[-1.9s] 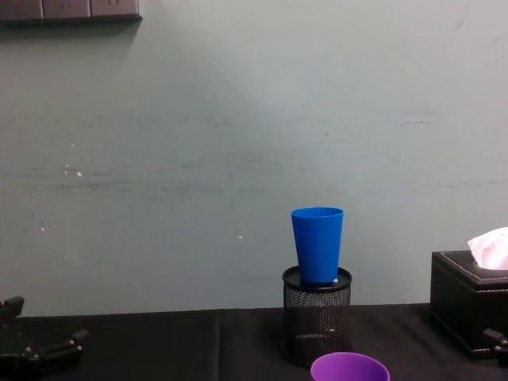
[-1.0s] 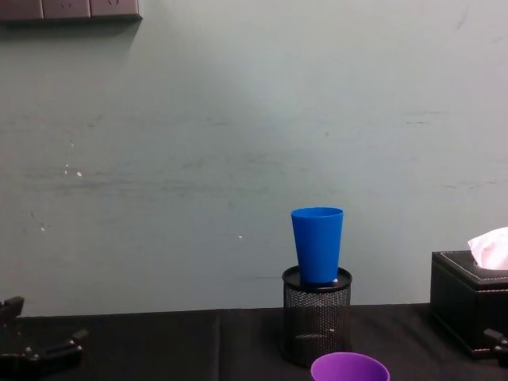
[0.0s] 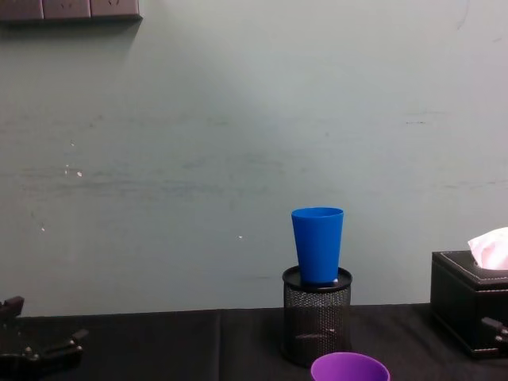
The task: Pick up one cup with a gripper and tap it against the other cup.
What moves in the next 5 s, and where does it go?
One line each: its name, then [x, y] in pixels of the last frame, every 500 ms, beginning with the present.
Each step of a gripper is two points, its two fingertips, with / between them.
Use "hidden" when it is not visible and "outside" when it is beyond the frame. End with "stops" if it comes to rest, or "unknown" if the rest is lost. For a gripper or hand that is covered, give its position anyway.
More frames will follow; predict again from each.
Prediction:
purple plastic cup: [350, 373] [350, 373] [350, 373] [350, 373] [350, 373] [350, 373] [350, 370] [353, 354] [362, 321] [363, 304] [360, 299]
right gripper: [484, 323]/[506, 303] [433, 379]/[464, 368] [373, 379]/[402, 371] [355, 379]/[385, 370] [337, 379]/[369, 368] [319, 379]/[352, 367] [316, 379]/[354, 367] [318, 362]/[357, 346] [327, 314]/[364, 293] [329, 292]/[365, 269] [325, 287]/[362, 264]

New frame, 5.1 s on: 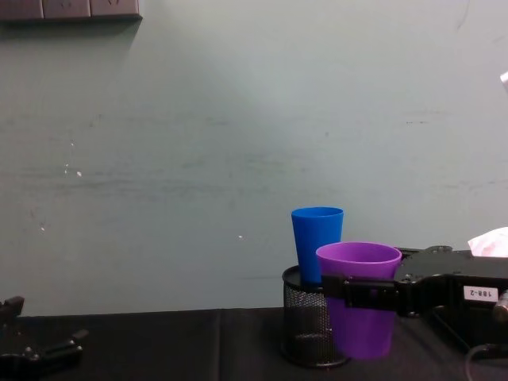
purple plastic cup: [360, 298] [360, 299] [360, 299] [360, 299] [360, 299] [360, 299] [360, 299] [358, 299] [349, 295] [342, 276] [337, 261]
right gripper: [324, 286]/[361, 263] [325, 287]/[361, 264] [325, 287]/[361, 264] [325, 287]/[361, 264] [325, 287]/[361, 264] [325, 287]/[361, 264] [325, 287]/[361, 264] [323, 286]/[359, 264] [316, 282]/[351, 262] [310, 261]/[344, 246] [306, 246]/[341, 233]

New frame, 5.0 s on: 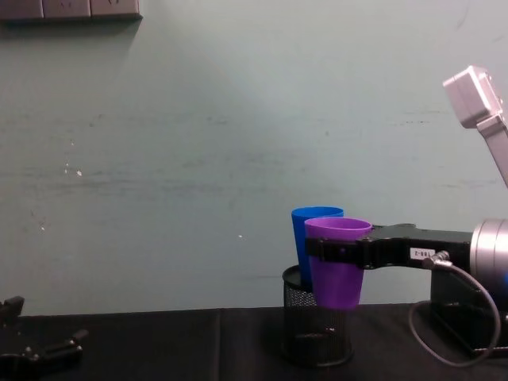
purple plastic cup: [337, 261] [333, 257] [328, 250] [326, 243] stops
right gripper: [306, 246]/[341, 233] [304, 244]/[337, 232] [299, 236]/[331, 225] [298, 228]/[329, 218] stops

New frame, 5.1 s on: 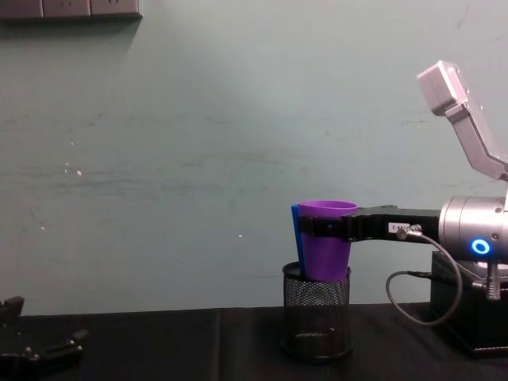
purple plastic cup: [327, 239] [327, 239] [327, 239] [320, 232] [318, 239] [325, 279] [327, 339] [330, 361] [332, 367] [334, 370] [333, 372]
right gripper: [299, 224]/[329, 215] [299, 224]/[329, 215] [299, 224]/[329, 215] [291, 217]/[322, 207] [286, 221]/[320, 209] [290, 262]/[327, 245] [291, 335]/[331, 312] [295, 373]/[335, 347] [297, 379]/[337, 358] [299, 379]/[340, 367] [298, 379]/[340, 374]

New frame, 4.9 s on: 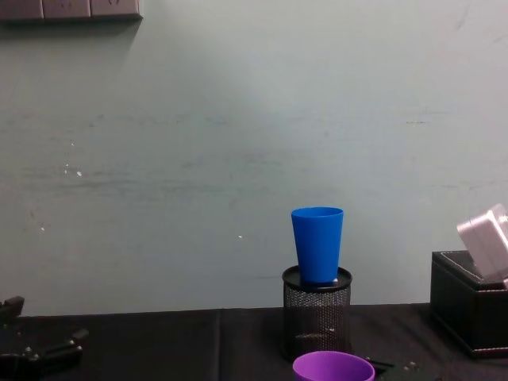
right gripper: [298, 379]/[340, 374] [297, 379]/[340, 371] [287, 379]/[342, 360] [288, 377]/[348, 351] [332, 358]/[394, 334] [375, 338]/[440, 317] [401, 326]/[467, 306] stops

